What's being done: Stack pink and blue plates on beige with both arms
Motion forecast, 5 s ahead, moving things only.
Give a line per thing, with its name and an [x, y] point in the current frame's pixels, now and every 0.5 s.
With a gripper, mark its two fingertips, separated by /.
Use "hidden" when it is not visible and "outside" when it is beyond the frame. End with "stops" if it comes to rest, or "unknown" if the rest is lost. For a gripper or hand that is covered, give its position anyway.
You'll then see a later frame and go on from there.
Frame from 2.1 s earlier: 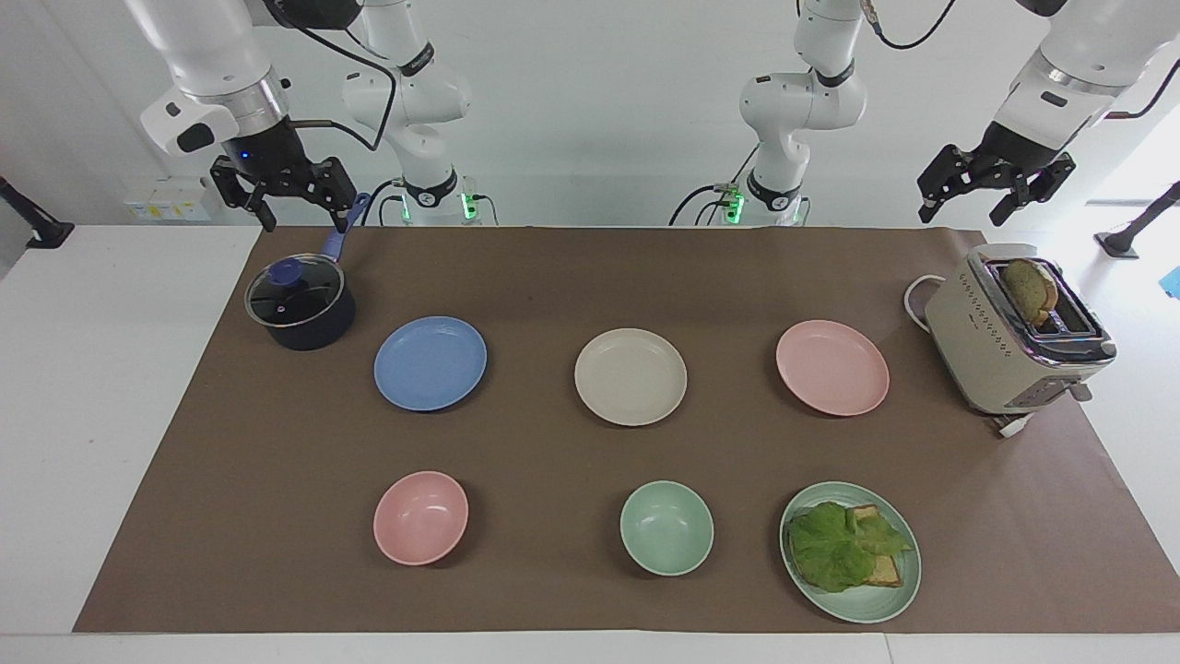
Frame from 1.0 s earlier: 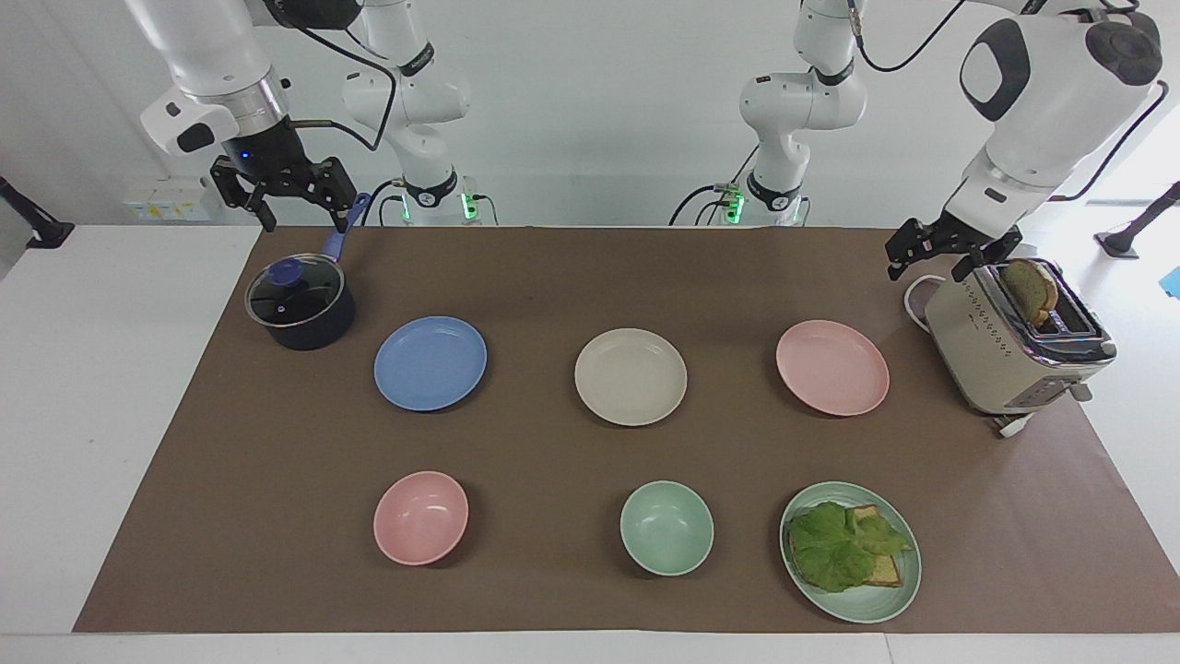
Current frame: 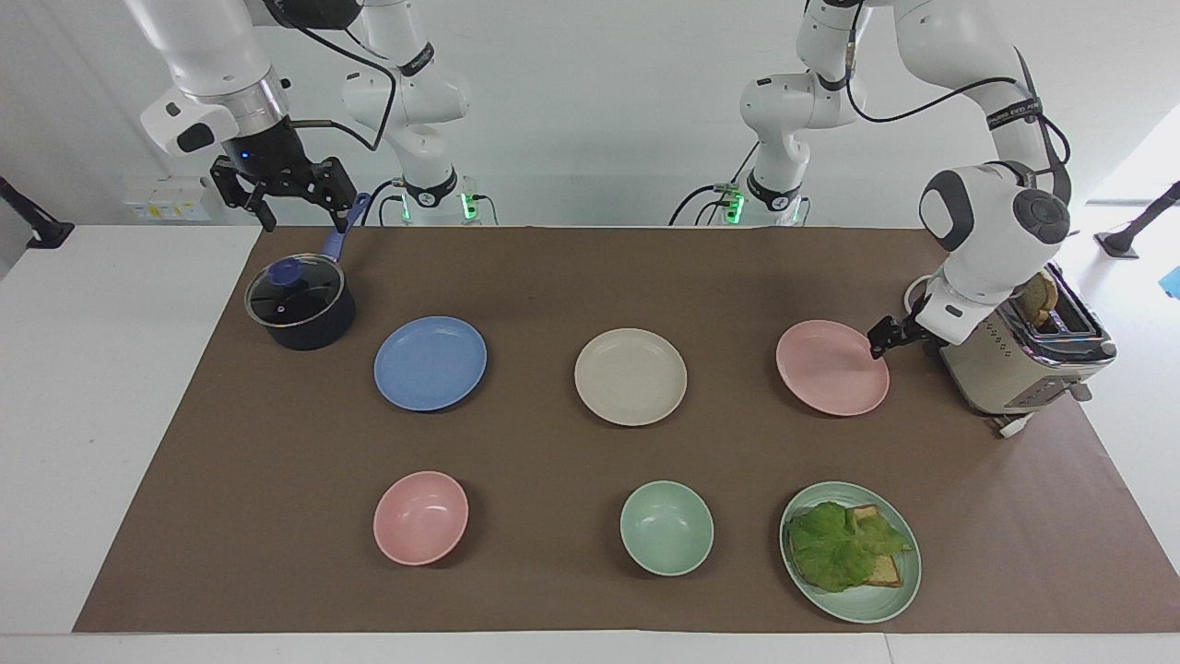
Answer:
pink plate: [832, 367] [832, 367] [831, 368] [828, 370] [832, 366] [845, 347] [843, 327] [770, 331] [690, 348] [644, 362] [633, 371]
robot's left gripper: [878, 356]/[927, 352] [865, 366]/[911, 362] [861, 366]/[903, 359] [872, 366]/[884, 365] [882, 359]/[885, 359] [902, 330]/[905, 330] [898, 311]/[900, 311] [829, 315]/[832, 315] [738, 328]/[741, 327] [693, 341]/[695, 340] [681, 353]/[683, 352]

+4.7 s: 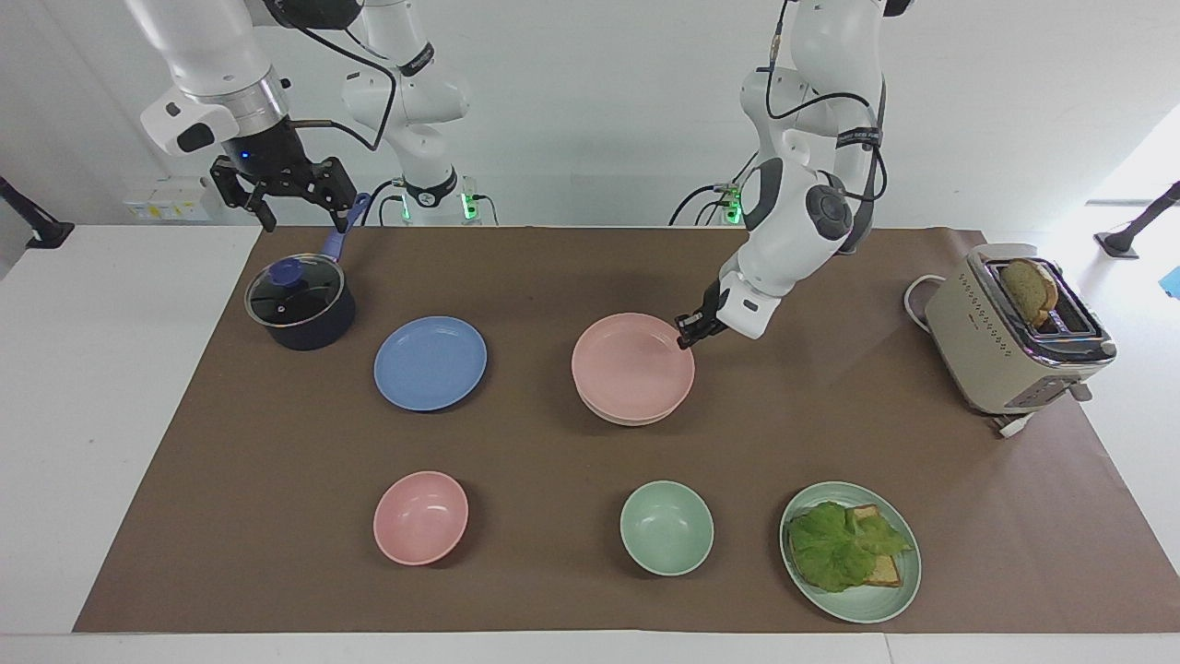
robot's left gripper: [682, 346]/[684, 346] [683, 353]/[685, 352] [683, 355]/[686, 354] [676, 359]/[695, 354] [670, 360]/[708, 349] [722, 357]/[766, 344] [793, 318]/[842, 308] [854, 289]/[909, 281] [916, 238]/[977, 234] [920, 226]/[984, 224] [921, 224]/[985, 222]

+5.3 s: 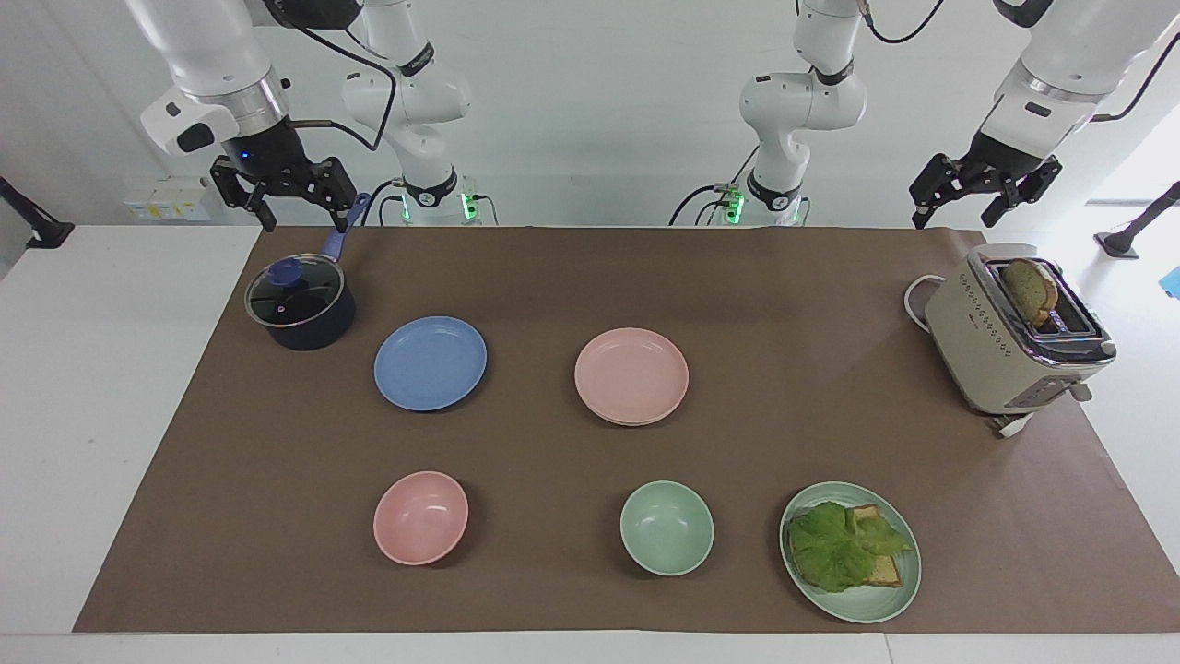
robot's right gripper: [274, 226]/[340, 228] [274, 226]/[340, 228] [274, 226]/[340, 228] [274, 226]/[340, 228] [274, 226]/[340, 228] [274, 226]/[340, 228] [274, 226]/[340, 228] [271, 226]/[337, 228] [281, 270]/[345, 270] [323, 345]/[379, 340] [342, 355]/[391, 350]

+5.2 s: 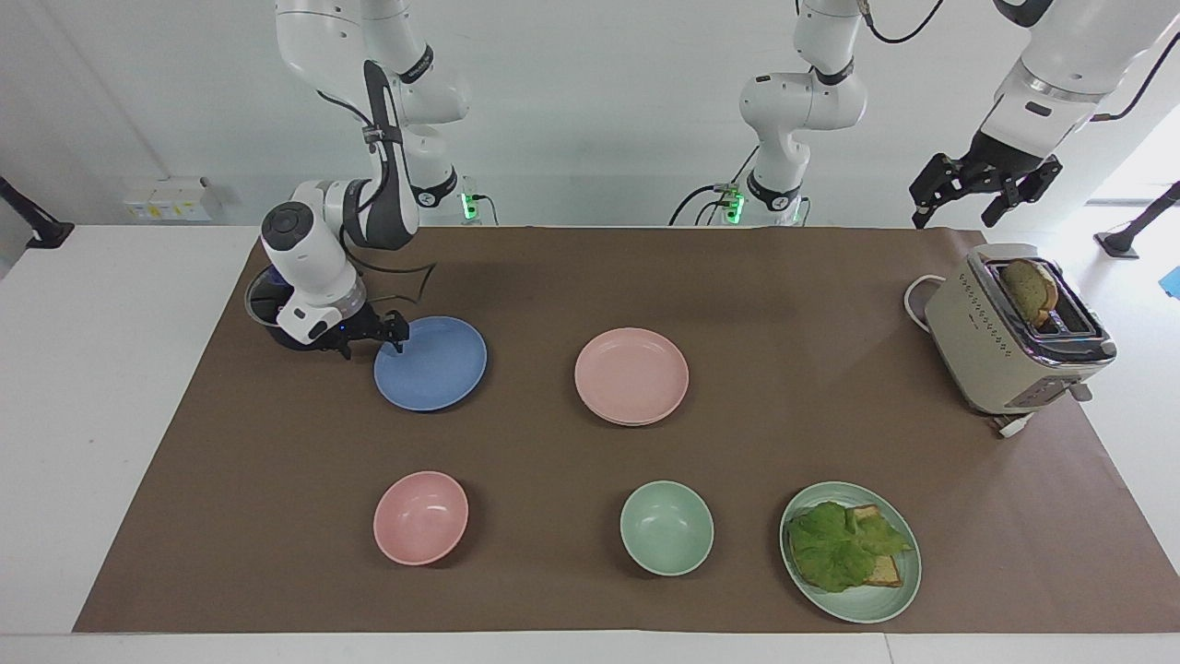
blue plate: [430, 363] [428, 360] [430, 353] [440, 349] [480, 348] [574, 355] [637, 368] [639, 376] [629, 370] stops
robot's right gripper: [350, 356]/[398, 350] [365, 358]/[392, 354] [377, 357]/[380, 357] [366, 350]/[369, 350] [415, 349]/[418, 348] [519, 347]/[522, 347] [589, 362]/[592, 362] [583, 369]/[586, 369] [573, 365]/[576, 365] [557, 368]/[584, 365] [468, 376]/[523, 373]

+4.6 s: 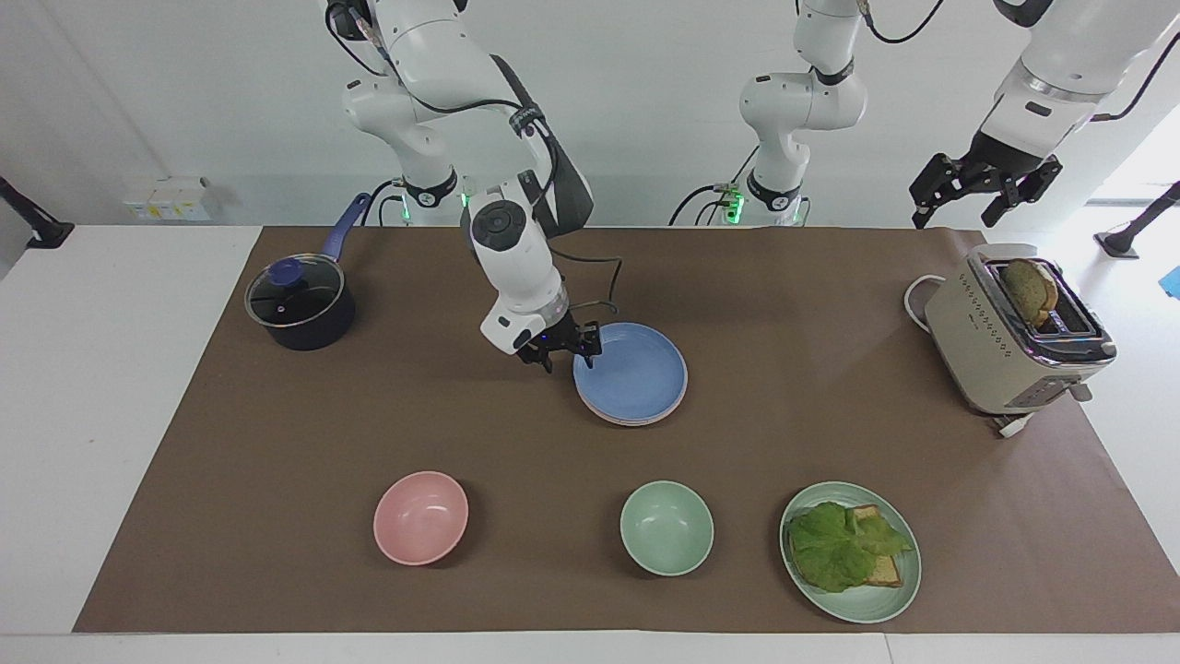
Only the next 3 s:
robot's right gripper: [549, 370]/[586, 366] [439, 368]/[495, 367] [360, 306]/[420, 310] [326, 237]/[390, 242] [275, 208]/[342, 212] stops

